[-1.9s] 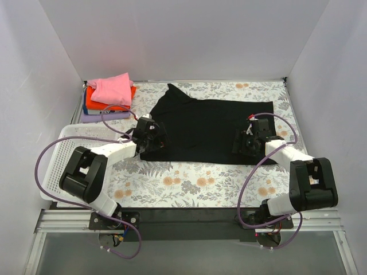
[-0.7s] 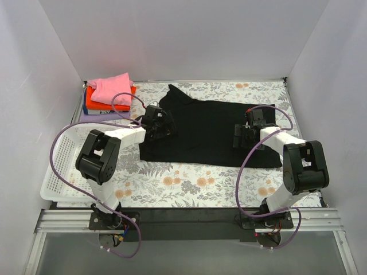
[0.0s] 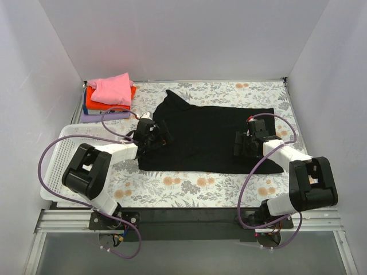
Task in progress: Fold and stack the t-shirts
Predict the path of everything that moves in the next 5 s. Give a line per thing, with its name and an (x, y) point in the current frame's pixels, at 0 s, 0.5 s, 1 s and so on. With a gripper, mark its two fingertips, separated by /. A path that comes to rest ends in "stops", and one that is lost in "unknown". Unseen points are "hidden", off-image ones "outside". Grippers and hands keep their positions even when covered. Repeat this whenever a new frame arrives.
black t-shirt: (206, 137) (206, 147) stops
robot's left gripper: (158, 145)/(174, 139) (157, 154)/(173, 148) (159, 122)/(178, 116) (156, 128)/(175, 122) (155, 134)/(174, 127) (155, 135)/(174, 128) (156, 134)/(174, 128) (160, 114)/(177, 107) (163, 106)/(172, 103) (159, 103)/(166, 101) (165, 101)/(166, 101)
robot's right gripper: (236, 153)/(253, 155) (235, 163)/(253, 164) (239, 134)/(258, 136) (264, 119)/(278, 123) (268, 117)/(277, 120) (269, 116)/(276, 119) (272, 117)/(273, 118) (272, 118)/(272, 118) (268, 118)/(268, 118) stops

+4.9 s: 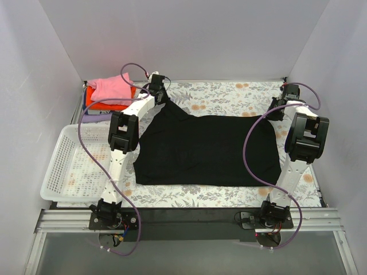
black t-shirt: (206, 148) (206, 148) (205, 147) (205, 149) (206, 155) (207, 160) (208, 161) (208, 161) (208, 161) (208, 161) (210, 155)
robot's left gripper: (164, 101)/(166, 100) (165, 102)/(166, 102) (162, 89)/(163, 88) (156, 103)/(157, 102) (153, 117)/(153, 116) (150, 132)/(150, 131) (148, 146)/(153, 142) (143, 148)/(155, 137) (149, 139)/(160, 130) (149, 139)/(159, 129) (153, 132)/(163, 122)
robot's right gripper: (266, 118)/(266, 118) (266, 117)/(266, 117) (268, 115)/(268, 115) (269, 123)/(269, 123) (275, 132)/(275, 132) (281, 140)/(281, 140) (282, 149)/(282, 149) (285, 132)/(295, 136) (253, 133)/(265, 136) (249, 142)/(260, 146) (253, 140)/(264, 144)

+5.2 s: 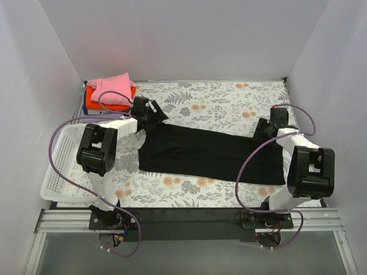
robot's left gripper: (156, 126)/(167, 118) (148, 104)/(163, 96) (137, 111)/(152, 103) (136, 111)/(151, 102) (136, 111)/(151, 102) (136, 111)/(150, 102) (137, 111)/(151, 102) (138, 112)/(152, 104) (138, 114)/(152, 106) (154, 122)/(169, 115) (160, 150)/(174, 141)
robot's right gripper: (254, 139)/(265, 142) (194, 139)/(201, 137) (178, 155)/(183, 153) (178, 159)/(183, 157) (178, 158)/(182, 157) (181, 158)/(181, 158) (181, 155)/(181, 155) (186, 158)/(186, 158) (185, 162)/(190, 159) (189, 158)/(202, 153) (226, 158)/(241, 157)

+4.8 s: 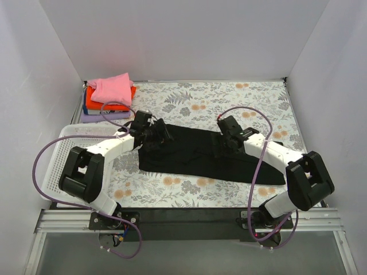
black t-shirt: (210, 153) (210, 153) (210, 146) (210, 147) (210, 147) (213, 146) (203, 142) (203, 142) (203, 142) (199, 141) (196, 140)
robot's left gripper: (159, 147)/(173, 139) (163, 149)/(176, 140) (169, 127)/(183, 119) (171, 112)/(186, 106) (168, 124)/(182, 116) (174, 120)/(187, 112) (176, 104)/(188, 98) (171, 102)/(184, 97) (177, 117)/(190, 111) (178, 112)/(191, 106) (178, 109)/(192, 105)
robot's right gripper: (216, 155)/(231, 152) (229, 159)/(244, 157) (225, 159)/(239, 159) (217, 166)/(231, 166) (225, 164)/(240, 162) (224, 171)/(239, 169) (200, 172)/(213, 169) (199, 171)/(213, 168) (201, 181)/(215, 177) (193, 187)/(207, 182) (184, 187)/(197, 182)

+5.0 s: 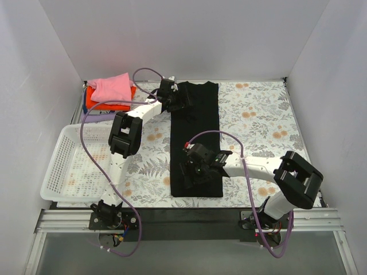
robot's left gripper: (178, 109)/(192, 104) (165, 97)/(181, 93) (159, 150)/(176, 145) (156, 162)/(173, 157) (156, 163)/(173, 159) (155, 172)/(172, 168) (159, 183)/(174, 179) (164, 191)/(173, 189) (168, 193)/(173, 192) (172, 193)/(173, 193) (176, 186)/(177, 186)
robot's right gripper: (184, 187)/(197, 181) (195, 181)/(210, 176) (218, 195)/(231, 193) (218, 193)/(230, 192) (219, 192)/(229, 191) (219, 194)/(225, 193) (220, 194)/(220, 194) (219, 194)/(219, 194) (219, 194)/(219, 194) (219, 194)/(219, 194) (217, 181)/(217, 181)

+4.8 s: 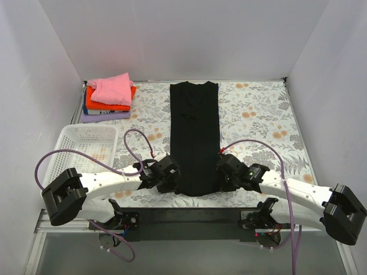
black t-shirt: (196, 139) (195, 132) (195, 125) (195, 120) stops
robot's left gripper: (175, 190)/(176, 189) (178, 172)/(179, 172) (177, 147)/(178, 147) (175, 130)/(177, 129) (174, 124)/(177, 122) (163, 118)/(177, 110) (157, 141)/(171, 135) (157, 147)/(171, 141) (157, 148)/(171, 142) (156, 149)/(169, 144) (162, 152)/(172, 149)
robot's right gripper: (219, 188)/(219, 188) (218, 169)/(218, 169) (217, 148)/(217, 148) (216, 130)/(216, 130) (215, 126)/(215, 126) (211, 107)/(227, 106) (215, 133)/(228, 132) (216, 146)/(226, 146) (215, 151)/(223, 151) (217, 151)/(218, 151) (217, 151)/(217, 151)

